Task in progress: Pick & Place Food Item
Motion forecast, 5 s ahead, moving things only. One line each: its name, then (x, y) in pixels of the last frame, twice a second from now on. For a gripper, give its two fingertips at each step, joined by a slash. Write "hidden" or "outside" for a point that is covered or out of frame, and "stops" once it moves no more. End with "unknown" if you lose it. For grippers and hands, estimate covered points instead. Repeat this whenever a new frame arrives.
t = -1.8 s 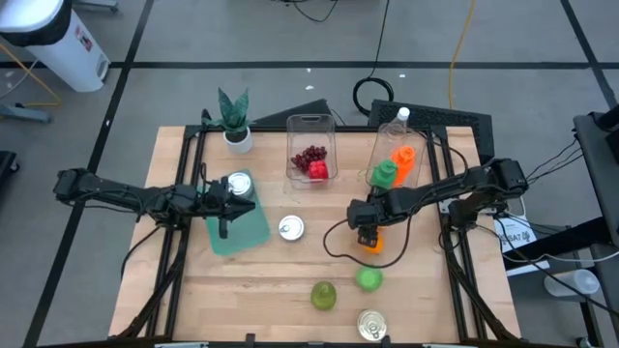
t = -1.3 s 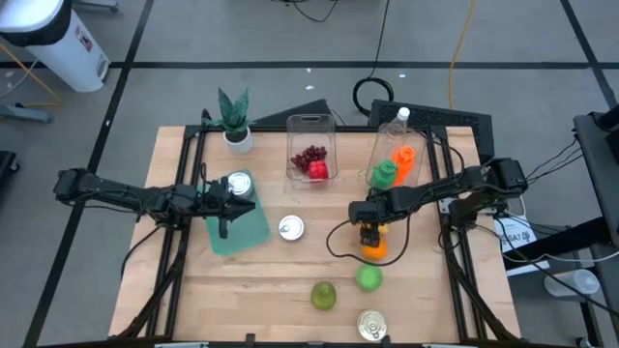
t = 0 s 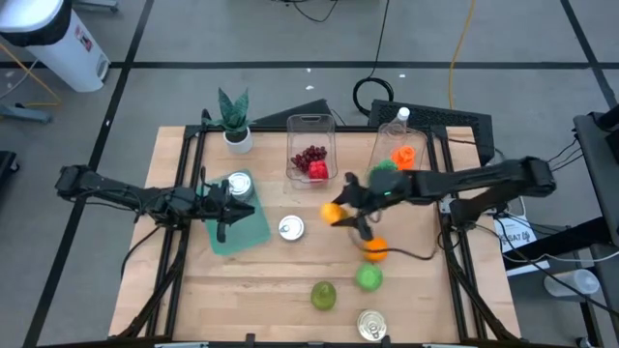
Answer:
yellow lemon: (334, 213) (376, 201) (390, 200) (365, 188) (325, 162) (309, 140) (311, 132) (314, 136) (315, 142) (318, 147) (321, 152)
robot's right gripper: (331, 224)/(328, 208) (383, 202)/(380, 186) (392, 209)/(388, 194) (370, 194)/(370, 179) (312, 166)/(317, 152) (301, 142)/(308, 130) (306, 137)/(313, 125) (309, 140)/(316, 128) (309, 149)/(317, 136) (307, 147)/(316, 130) (325, 177)/(326, 176)

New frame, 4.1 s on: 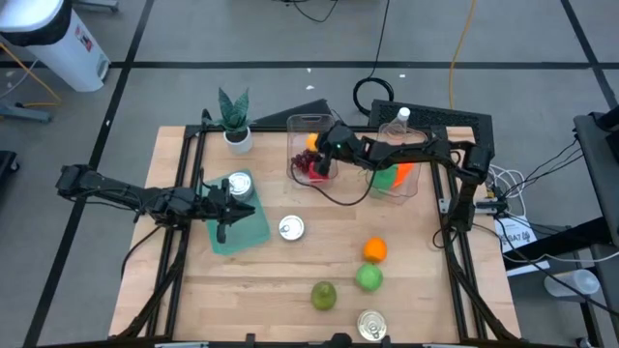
yellow lemon: (315, 143) (318, 148) (321, 153) (324, 159) stops
silver tin can: (291, 228) (291, 228) (291, 228) (291, 228) (291, 228) (292, 228) (298, 226) (305, 227) (309, 231) stops
robot's left gripper: (255, 209)/(255, 212) (255, 209)/(255, 212) (255, 209)/(255, 212) (259, 226)/(258, 229) (287, 247)/(286, 250) (293, 230)/(294, 233) (294, 233)/(295, 236) (311, 238)/(311, 242) (309, 234)/(309, 237) (270, 220)/(270, 224) (256, 219)/(256, 223)
robot's right gripper: (310, 150)/(317, 135) (305, 147)/(313, 131) (336, 191)/(336, 190) (352, 218)/(352, 218) (342, 218)/(342, 218) (339, 218)/(339, 218) (340, 218)/(340, 218) (340, 218)/(340, 218) (340, 219)/(340, 219) (323, 224)/(323, 223) (310, 228)/(309, 225)

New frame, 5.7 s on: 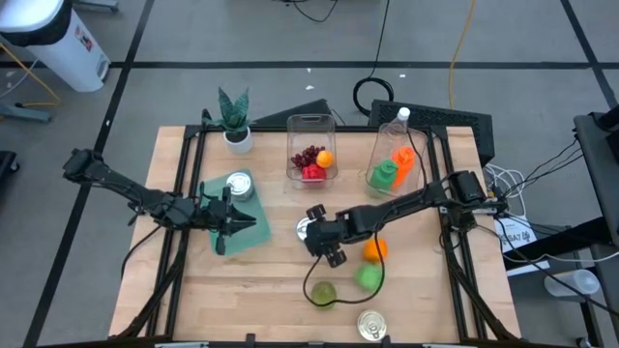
silver tin can: (309, 230) (308, 230) (309, 226) (311, 226) (311, 228) (311, 229) (311, 229) (311, 231) (310, 231) (309, 229) (272, 219)
robot's left gripper: (256, 220)/(256, 224) (256, 220)/(256, 223) (258, 218)/(258, 222) (264, 218)/(264, 221) (273, 223)/(274, 232) (296, 233)/(294, 251) (305, 225)/(303, 248) (307, 225)/(306, 247) (306, 229)/(306, 241) (304, 228)/(304, 238) (271, 219)/(273, 229)
robot's right gripper: (314, 244)/(310, 234) (318, 239)/(315, 232) (318, 236)/(318, 235) (315, 238)/(315, 238) (313, 236)/(313, 236) (313, 235)/(313, 234) (311, 236)/(311, 236) (305, 236)/(305, 236) (304, 235)/(304, 235) (302, 233)/(302, 233) (325, 223)/(325, 222)

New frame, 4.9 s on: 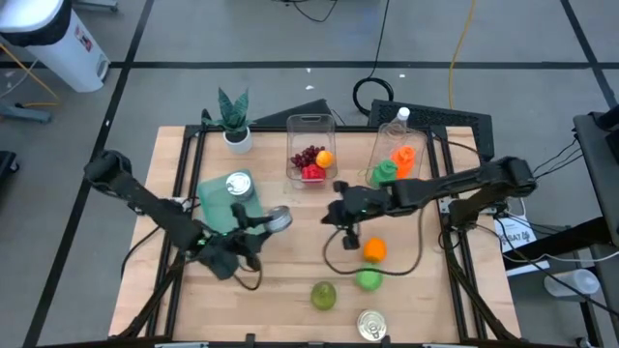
silver tin can: (278, 219) (239, 217) (235, 222) (232, 226) stops
robot's left gripper: (274, 219)/(277, 229) (236, 212)/(238, 222) (224, 216)/(227, 224) (227, 218)/(230, 229) (224, 226)/(226, 241) (238, 222)/(240, 236) (241, 237)/(239, 241) (234, 211)/(233, 214) (238, 202)/(238, 206) stops
robot's right gripper: (321, 223)/(321, 222) (343, 222)/(343, 222) (348, 223)/(348, 223) (348, 223)/(348, 223) (348, 223)/(348, 223) (349, 224)/(349, 223) (349, 227)/(349, 227) (370, 217)/(370, 217) (377, 214)/(377, 214) (370, 227)/(370, 226) (363, 266)/(356, 247)

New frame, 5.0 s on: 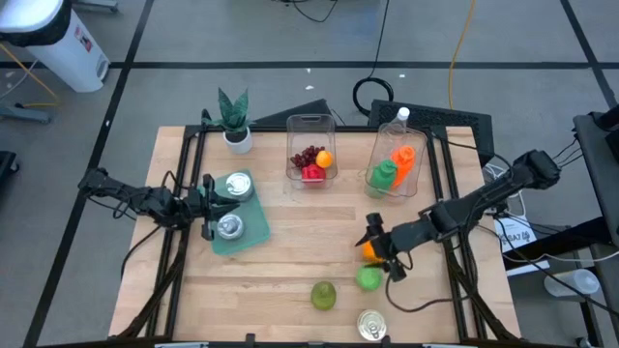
bright green apple: (368, 277) (368, 277) (367, 276) (364, 277) (360, 277) (356, 275) (342, 246) (320, 201) (308, 161) (309, 143) (309, 147)
robot's right gripper: (363, 266)/(356, 247) (372, 288)/(360, 261) (373, 289)/(360, 264) (372, 291)/(358, 266) (367, 287)/(355, 262) (361, 289)/(351, 263) (354, 276)/(346, 248) (330, 233)/(326, 202) (298, 159)/(305, 136) stops

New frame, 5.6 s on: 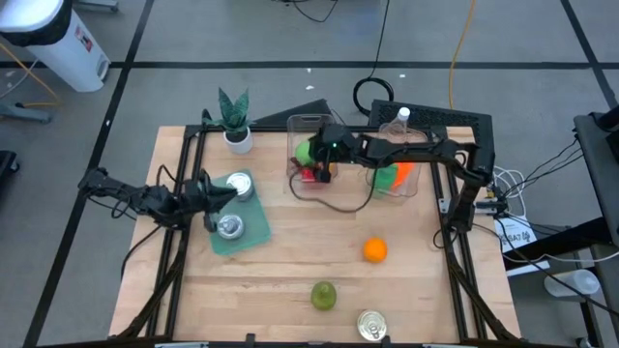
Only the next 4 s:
robot's left gripper: (237, 192)/(238, 195) (257, 173)/(259, 175) (293, 160)/(295, 162) (304, 162)/(306, 164) (270, 170)/(270, 173) (240, 181)/(240, 184) (243, 186)/(244, 189) stops
robot's right gripper: (304, 163)/(308, 138) (301, 165)/(304, 140) (302, 167)/(305, 142) (301, 173)/(303, 149) (318, 169)/(319, 143) (384, 173)/(382, 165) (382, 201)/(382, 200) (374, 223)/(374, 223) (372, 274)/(372, 274)

